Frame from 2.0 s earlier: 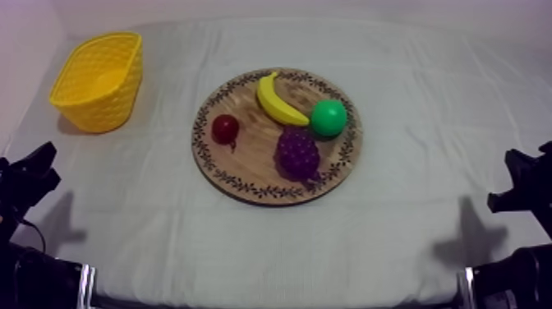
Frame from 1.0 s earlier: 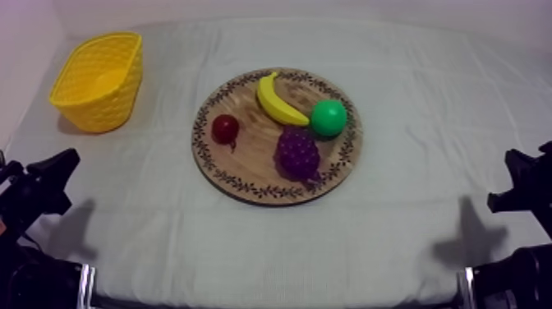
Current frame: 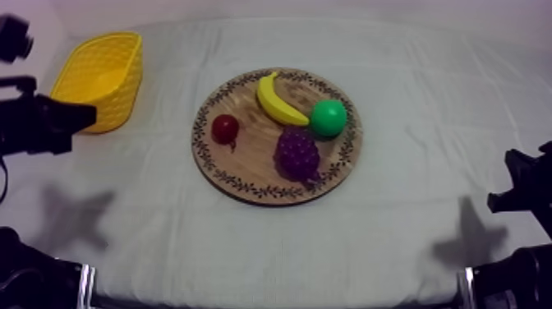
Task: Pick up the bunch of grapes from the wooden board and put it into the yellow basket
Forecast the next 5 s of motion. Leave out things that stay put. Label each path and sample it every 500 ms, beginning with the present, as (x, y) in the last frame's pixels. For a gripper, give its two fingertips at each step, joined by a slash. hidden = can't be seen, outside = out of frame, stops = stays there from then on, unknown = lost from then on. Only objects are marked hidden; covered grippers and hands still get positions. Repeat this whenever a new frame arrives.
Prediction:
robot's left gripper: (92, 122)/(92, 122) (149, 86)/(149, 86) (218, 99)/(218, 99) (275, 98)/(275, 98) (295, 98)/(299, 99) (278, 100)/(322, 111) (261, 111)/(326, 129) (260, 135)/(319, 154) (267, 139)/(323, 157) (274, 146)/(319, 160) (276, 140)/(316, 152)

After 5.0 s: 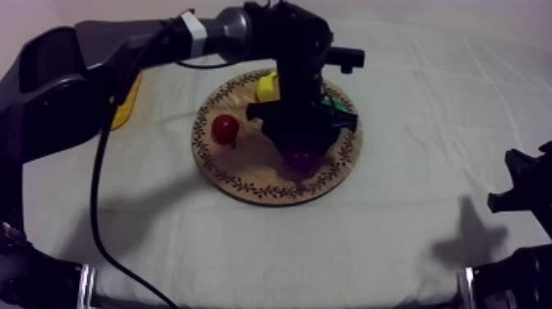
purple bunch of grapes: (301, 149) (304, 112) (285, 83) (223, 36) (156, 13) (135, 25) (114, 38) (93, 50) (99, 62) (105, 73) (111, 85)
robot's left gripper: (276, 140)/(316, 152) (277, 96)/(323, 108) (257, 73)/(304, 83) (202, 37)/(243, 41) (139, 18)/(176, 16) (89, 18)/(123, 12) (78, 30)/(110, 23) (82, 58)/(113, 52) (80, 72)/(118, 64) (71, 63)/(114, 54) (64, 64)/(91, 58)

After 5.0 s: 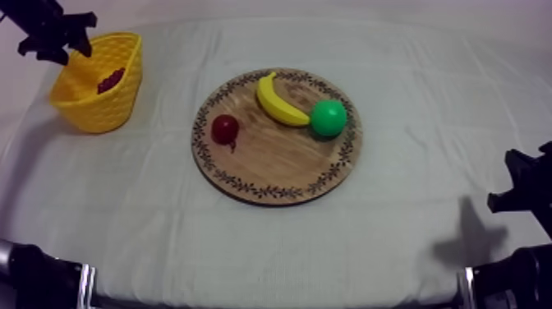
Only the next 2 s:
robot's left gripper: (64, 64)/(91, 58) (52, 91)/(64, 89) (52, 116)/(52, 116) (58, 160)/(59, 160) (59, 160)/(59, 160)

